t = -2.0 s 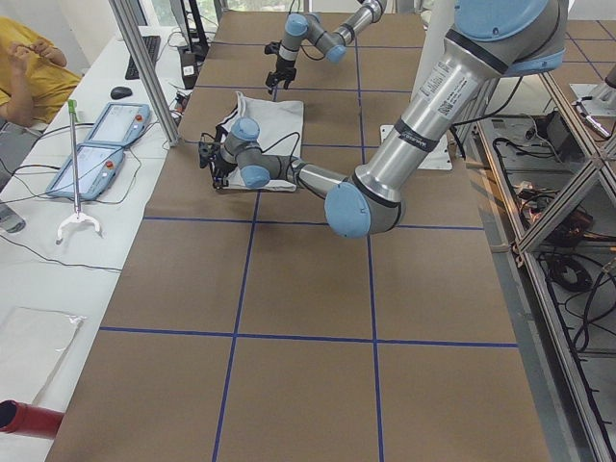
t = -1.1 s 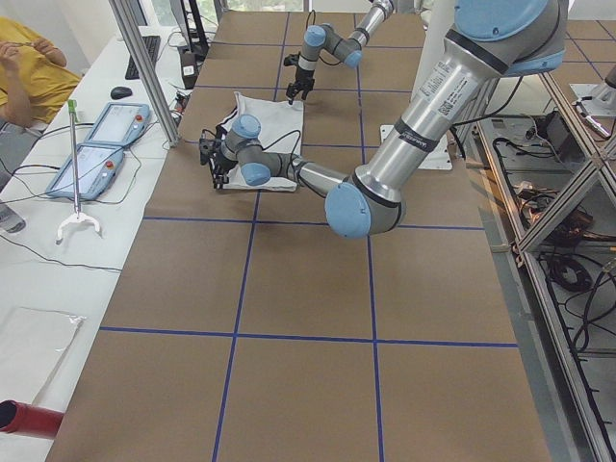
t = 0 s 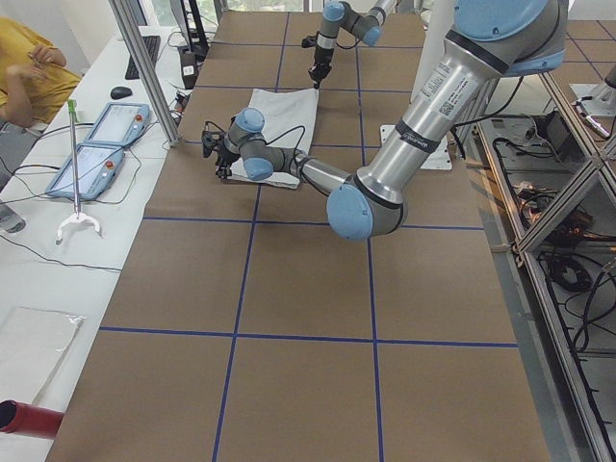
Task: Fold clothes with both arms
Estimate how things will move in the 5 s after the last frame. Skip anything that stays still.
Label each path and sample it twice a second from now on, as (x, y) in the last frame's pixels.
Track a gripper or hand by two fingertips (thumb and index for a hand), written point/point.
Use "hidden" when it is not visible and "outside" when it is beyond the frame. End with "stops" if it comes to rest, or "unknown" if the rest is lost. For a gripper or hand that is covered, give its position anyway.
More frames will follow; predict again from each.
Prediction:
white shirt with black trim: (274, 137) (306, 126) (324, 123) (328, 122) (328, 122) (328, 122) (328, 122) (328, 122) (326, 124) (318, 128) (311, 133)
human hand on the left: (36, 67)/(45, 75) (36, 68)/(45, 76) (13, 57)/(19, 59) (5, 52)/(11, 54) (4, 51)/(11, 54) outside outside outside (8, 53)/(14, 53) (23, 62)/(30, 64) (38, 70)/(46, 76)
human hand on the right: (36, 49)/(29, 55) (36, 47)/(30, 53) (33, 49)/(27, 54) (35, 52)/(29, 59) (39, 57)/(34, 65) (38, 58)/(33, 66) (38, 59)/(32, 66) (39, 59)/(33, 66) (40, 59)/(34, 67) stops
robot's left gripper: (219, 174)/(218, 166) (246, 154)/(245, 144) (283, 146)/(280, 129) (315, 148)/(306, 128) (328, 162)/(318, 147) (325, 169)/(318, 159) (325, 173)/(319, 164) (329, 175)/(323, 166) (330, 172)/(327, 168) (309, 175)/(309, 175) (268, 172)/(268, 172)
robot's right gripper: (317, 89)/(317, 89) (360, 89)/(360, 89) (386, 86)/(386, 85) (365, 83)/(374, 77) (322, 78)/(336, 74) (313, 78)/(327, 75) stops

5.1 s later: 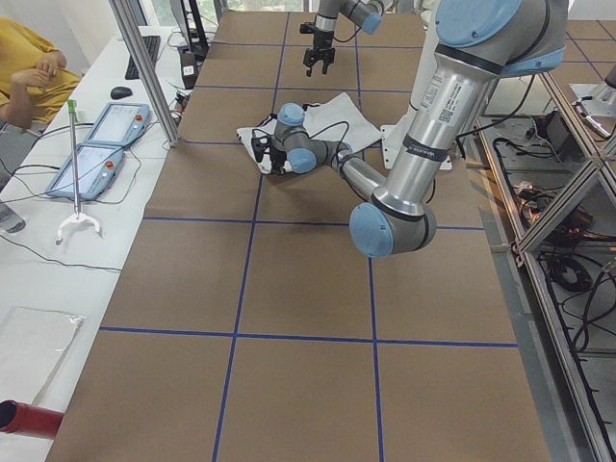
white shirt with black trim: (310, 134) (299, 139) (289, 144) (280, 148) stops
human hand on the left: (41, 72)/(49, 78) (34, 67)/(43, 73) (27, 62)/(36, 67) (21, 57)/(31, 62) (20, 56)/(29, 61) (18, 54)/(27, 59) stops
human hand on the right: (41, 61)/(38, 68) (39, 61)/(36, 68) (37, 61)/(33, 67) (34, 61)/(30, 66) (33, 60)/(28, 65) stops
robot's left gripper: (258, 171)/(258, 171) (217, 167)/(217, 167) (220, 165)/(217, 151) (230, 167)/(226, 151) (231, 168)/(227, 152) (231, 169)/(227, 153) (232, 171)/(228, 154) (233, 169)/(229, 153) (234, 166)/(230, 150) stops
robot's right gripper: (309, 77)/(324, 75) (309, 78)/(324, 75) (310, 92)/(324, 89) (318, 114)/(331, 110) (319, 125)/(331, 119) (322, 128)/(331, 124) (323, 129)/(330, 126) (326, 128)/(327, 128) (327, 125)/(327, 125) (327, 125)/(328, 125) (325, 128)/(333, 124)

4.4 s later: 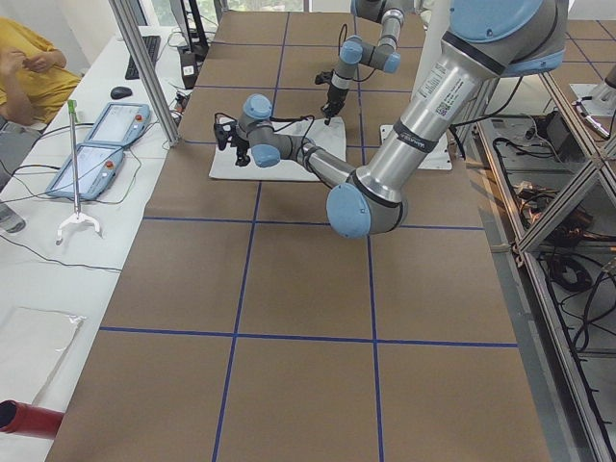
robot's left gripper: (238, 164)/(233, 148) (238, 164)/(234, 147) (238, 164)/(233, 147) (238, 164)/(234, 147) (239, 164)/(234, 147) (238, 164)/(234, 147) (239, 163)/(234, 146) (247, 161)/(241, 144) (294, 161)/(287, 145) (334, 174)/(324, 158) (345, 179)/(335, 165)

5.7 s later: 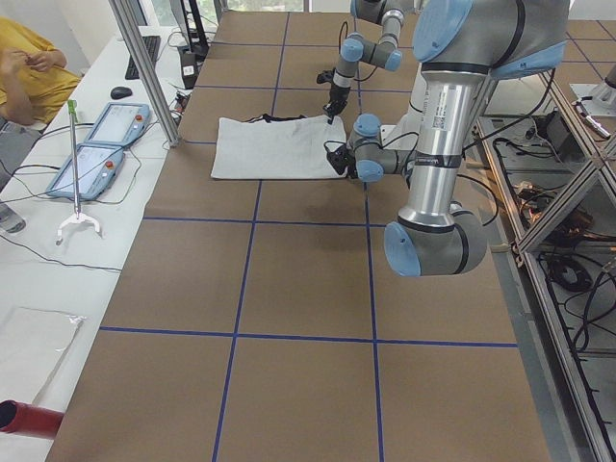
white shirt with black trim: (280, 148) (276, 147) (272, 146) (265, 145) (256, 145) (251, 145) (247, 145) stops
robot's left gripper: (347, 177)/(341, 170) (345, 171)/(345, 171) (326, 146)/(326, 146) (281, 140)/(281, 139) (250, 146)/(250, 146) (230, 151)/(230, 151) (212, 161)/(211, 159) (203, 169)/(200, 156) (200, 165)/(198, 152) (222, 149)/(221, 147) (241, 129)/(241, 129)
robot's right gripper: (330, 124)/(331, 124) (330, 124)/(331, 124) (321, 114)/(322, 113) (292, 101)/(293, 101) (259, 105)/(260, 105) (240, 111)/(240, 110) (227, 112)/(229, 111) (209, 98)/(221, 92) (212, 91)/(224, 84) (219, 90)/(230, 83) (221, 86)/(232, 79)

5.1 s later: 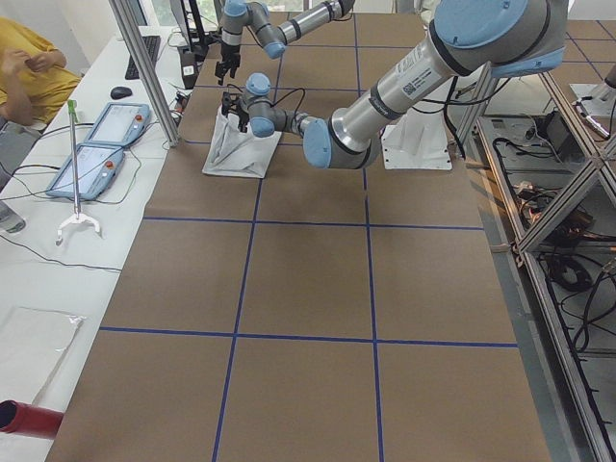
white shirt with black trim: (243, 143) (243, 143) (243, 143) (243, 143) (243, 143) (243, 143) (238, 139) (234, 135) stops
robot's left gripper: (241, 128)/(241, 128) (233, 131)/(233, 131) (207, 138)/(207, 138) (192, 133)/(192, 133) (187, 128)/(187, 128) (196, 144)/(196, 144) (202, 152)/(202, 151) (203, 156)/(203, 156) (204, 161)/(204, 160) (208, 166)/(208, 163) (222, 174)/(223, 170)
robot's right gripper: (222, 85)/(233, 79) (225, 85)/(235, 78) (232, 89)/(243, 82) (233, 88)/(243, 82) (238, 102)/(248, 95) (241, 117)/(243, 115) (233, 126)/(233, 126) (221, 117)/(221, 117) (210, 101)/(210, 101) (221, 78)/(221, 78) (246, 48)/(247, 47)

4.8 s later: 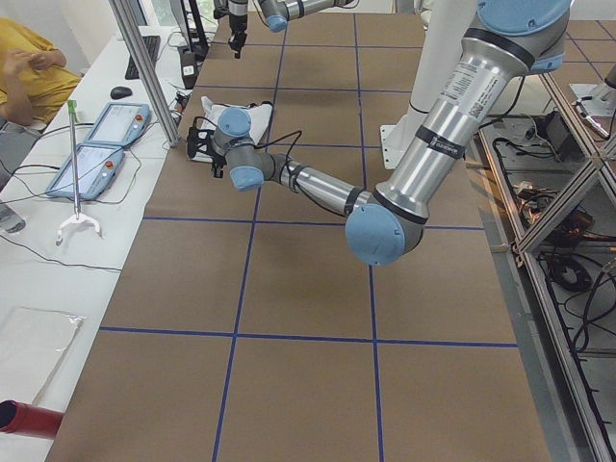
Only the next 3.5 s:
human hand on the left: (25, 53)/(35, 56) (43, 59)/(52, 64) (61, 66)/(70, 73) (71, 70)/(79, 79) (79, 75)/(87, 83) (79, 67)/(86, 73) (72, 45)/(78, 47) (65, 28)/(71, 26)
human hand on the right: (35, 57)/(29, 62) (51, 60)/(48, 68) (67, 64)/(66, 74) (76, 66)/(75, 77) (82, 69)/(80, 79) stops
robot's left gripper: (215, 171)/(215, 166) (237, 184)/(239, 180) (244, 225)/(250, 217) (249, 267)/(264, 245) (258, 297)/(276, 270) (259, 300)/(278, 273) (255, 297)/(274, 270) (255, 298)/(274, 270)
robot's right gripper: (238, 59)/(238, 59) (260, 32)/(263, 28) (292, 18)/(293, 10) (309, 17)/(309, 9) stops

